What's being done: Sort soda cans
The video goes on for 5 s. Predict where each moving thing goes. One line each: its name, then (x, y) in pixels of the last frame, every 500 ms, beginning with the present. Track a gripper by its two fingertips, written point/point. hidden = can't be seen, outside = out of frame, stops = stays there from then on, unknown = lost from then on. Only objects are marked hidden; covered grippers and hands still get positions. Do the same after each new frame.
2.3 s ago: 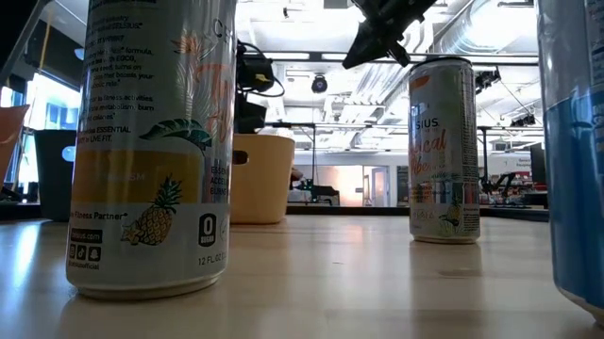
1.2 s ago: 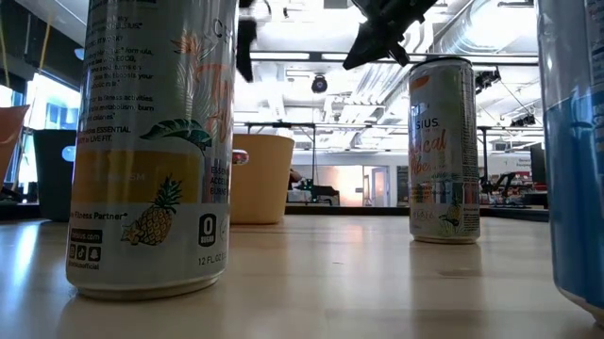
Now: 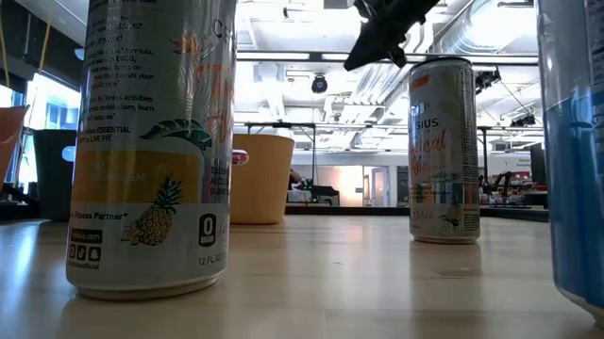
coral plastic basket: (5, 147) (5, 148) (6, 149) hidden (52, 17) hidden (286, 36) (329, 73) (337, 117) (337, 125) (335, 143)
yellow plastic basket: (241, 179) (241, 179) (241, 179) (241, 179) (241, 179) (241, 179) (241, 179) (241, 179) (241, 179) (241, 179) (228, 178)
dark green plastic basket: (79, 175) (79, 175) (79, 175) (79, 175) (79, 175) (79, 175) (79, 175) (79, 175) (79, 175) (79, 175) (66, 175)
robot's left gripper: outside outside outside outside outside outside outside outside (345, 64)/(345, 64) (348, 65)/(349, 65) (347, 87)/(347, 87)
robot's right gripper: (345, 69)/(345, 69) (348, 72)/(348, 72) (350, 75)/(350, 75) (350, 75)/(350, 75) (350, 75)/(350, 75) (355, 67)/(355, 67) outside outside outside outside (391, 62)/(391, 62)

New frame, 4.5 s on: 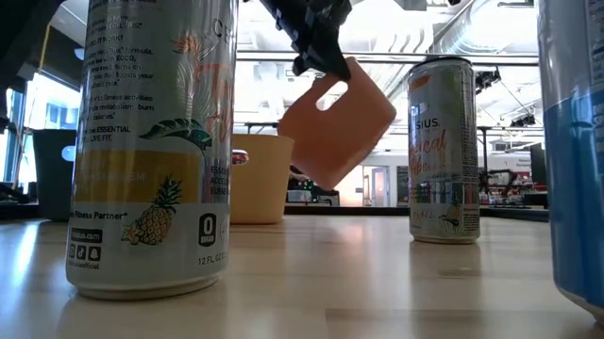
coral plastic basket: (337, 125) (335, 143) (332, 157) (330, 166) (349, 177) (356, 182) stops
yellow plastic basket: (241, 179) (228, 178) stops
dark green plastic basket: (79, 175) (66, 175) (61, 175) stops
robot's left gripper: (348, 65)/(349, 65) (347, 87)/(347, 87) (345, 92)/(346, 90) (346, 89)/(354, 79) (331, 48)/(338, 31) (239, 60)/(248, 51) (209, 25)/(212, 1) (191, 19)/outside (172, 11)/outside (132, 80)/(105, 44) (137, 95)/(112, 76)
robot's right gripper: outside (391, 62)/(391, 62) (365, 132)/(365, 132) (370, 138)/(370, 138) (382, 147)/(382, 147) (373, 127)/(373, 127) (380, 73)/(380, 73) (375, 49)/(376, 51) (381, 16)/(383, 47) (387, 46)/(388, 72) (382, 52)/(387, 76)

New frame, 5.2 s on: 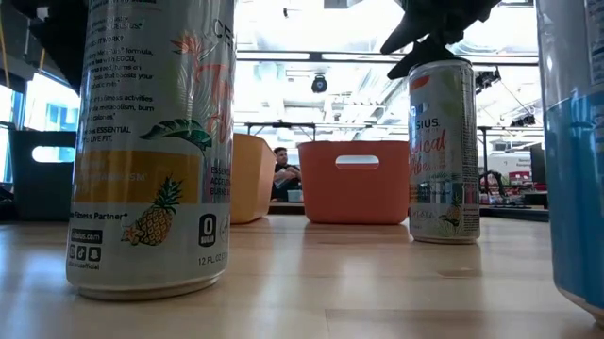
coral plastic basket: (356, 182) (356, 182) (356, 182) (356, 182) (347, 181) (333, 180) (327, 179) (331, 177) (331, 177) (337, 177) (336, 177)
green Sprite can: hidden hidden hidden (311, 60) (305, 85) (297, 126) (294, 150) (298, 150) (319, 169) hidden hidden
robot's left gripper: (128, 107)/(99, 91) (144, 123)/(120, 113) (139, 131)/(119, 117) (268, 1)/outside (322, 93)/(327, 92) (302, 122)/(305, 120) (291, 123)/(295, 113) (300, 122)/(303, 114) (302, 133)/(306, 125) (324, 130)/(336, 121) (321, 181)/(338, 181)
robot's right gripper: (381, 54)/(388, 77) (381, 57)/(387, 80) (381, 58)/(388, 80) outside/(391, 27) outside outside outside/(403, 1) outside/(403, 1) outside/(403, 2) outside/(398, 5) outside/(396, 1)

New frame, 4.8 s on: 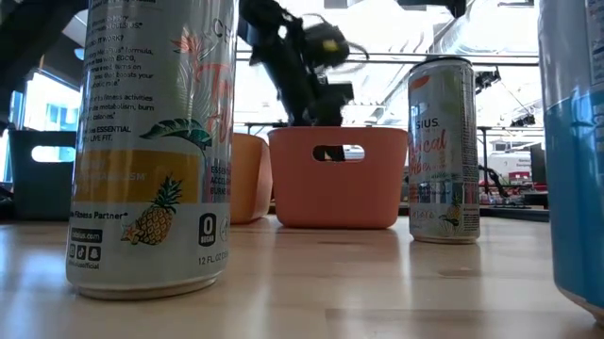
green Sprite can: hidden hidden (337, 167) (340, 109) (343, 51) (333, 34) (323, 19) (320, 3) (320, 0) stops
robot's left gripper: (326, 161)/(342, 156) (313, 194)/(326, 198) (317, 149)/(327, 149) (325, 37)/(329, 31) (328, 37)/(332, 36) (313, 48)/(315, 51) (307, 18)/(309, 15) (309, 1)/(307, 3) outside outside outside
robot's right gripper: outside/(397, 3) outside outside outside/(386, 6) (362, 19)/(373, 39) outside/(379, 6) outside outside outside/(351, 7) outside/(336, 14) outside/(335, 6)

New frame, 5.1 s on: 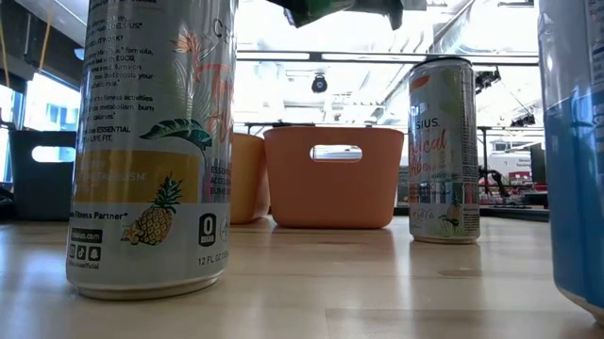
green Sprite can: (324, 0) (346, 25) (353, 95) (353, 147) (345, 169) (339, 183) stops
robot's left gripper: outside (292, 11)/(297, 10) (263, 56)/(269, 42) (254, 72)/(270, 47) (253, 69)/(269, 45) (253, 69)/(269, 45) (254, 68)/(269, 46) (245, 76)/(255, 59) (250, 73)/(261, 55) stops
robot's right gripper: outside/(335, 6) outside/(356, 29) (347, 77)/(361, 92) (336, 150)/(351, 153) (338, 173)/(352, 172) (330, 175)/(349, 175) (322, 141)/(339, 144) (375, 124)/(388, 123) (434, 154)/(458, 152) (437, 160)/(461, 157) (440, 187)/(466, 183)

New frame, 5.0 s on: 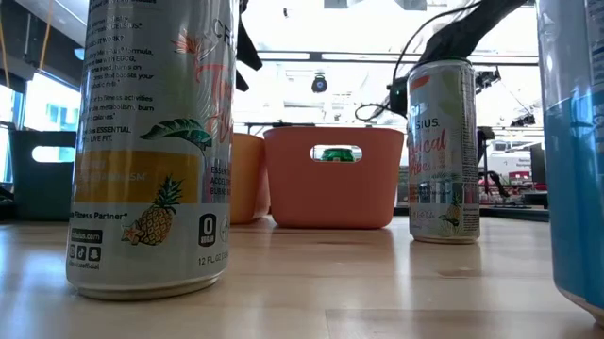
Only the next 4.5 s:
coral plastic basket: (333, 177) (333, 177) (333, 177) (333, 177) (348, 176) stops
green Sprite can: (338, 185) (338, 185) (338, 185) (338, 185) (350, 185) stops
green Sprite can: hidden hidden (375, 104) (362, 169) (366, 181) stops
robot's left gripper: (250, 74)/(262, 52) (249, 76)/(261, 54) (249, 81)/(263, 62) (252, 79)/(265, 56) (254, 77)/(267, 55) (254, 77)/(267, 55) (253, 69)/(262, 42) (221, 21)/outside (186, 20)/outside (199, 44)/outside
robot's right gripper: (440, 187)/(466, 183) (442, 167)/(462, 165) (357, 87)/(377, 102) (354, 159)/(374, 162) (358, 175)/(377, 175) (349, 171)/(373, 173) (380, 122)/(400, 129) (393, 79)/(411, 95) (437, 59)/(443, 84) outside

